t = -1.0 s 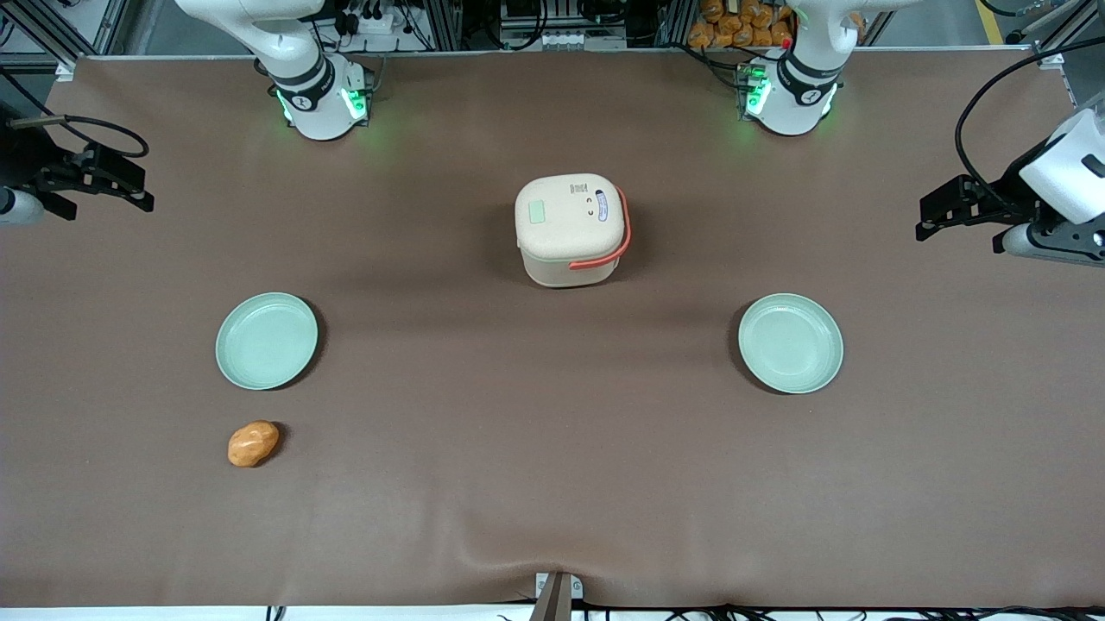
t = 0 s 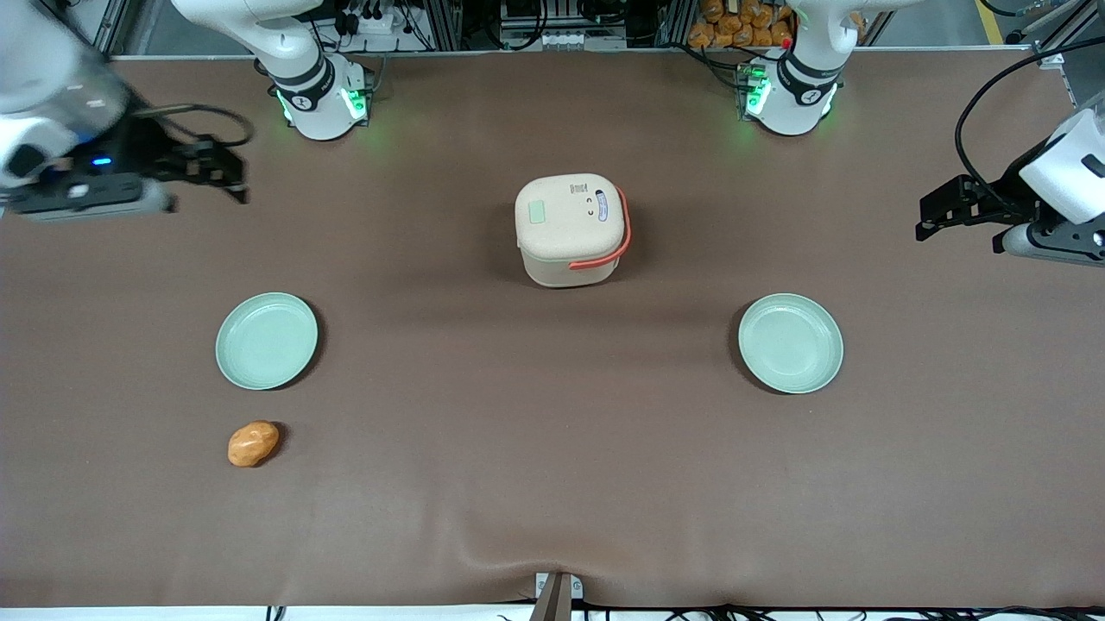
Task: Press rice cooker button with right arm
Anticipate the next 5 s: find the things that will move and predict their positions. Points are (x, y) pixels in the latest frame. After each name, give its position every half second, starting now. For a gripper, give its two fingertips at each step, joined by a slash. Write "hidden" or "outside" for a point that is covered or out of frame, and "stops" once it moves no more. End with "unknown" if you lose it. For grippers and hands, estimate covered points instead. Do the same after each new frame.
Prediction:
white rice cooker lid: (570, 214) (570, 214) (570, 214) (570, 214) (570, 214) (570, 214) (570, 214) (586, 198) (613, 184) stops
gripper: (175, 206)/(241, 197) (351, 191)/(376, 188) (461, 206)/(462, 206) (515, 213)/(516, 213) (530, 212)/(531, 212) (536, 214)/(537, 213) (537, 214)/(537, 214) (488, 199)/(501, 199) (332, 212)/(394, 215) (150, 206)/(223, 209) (72, 217)/(145, 216)

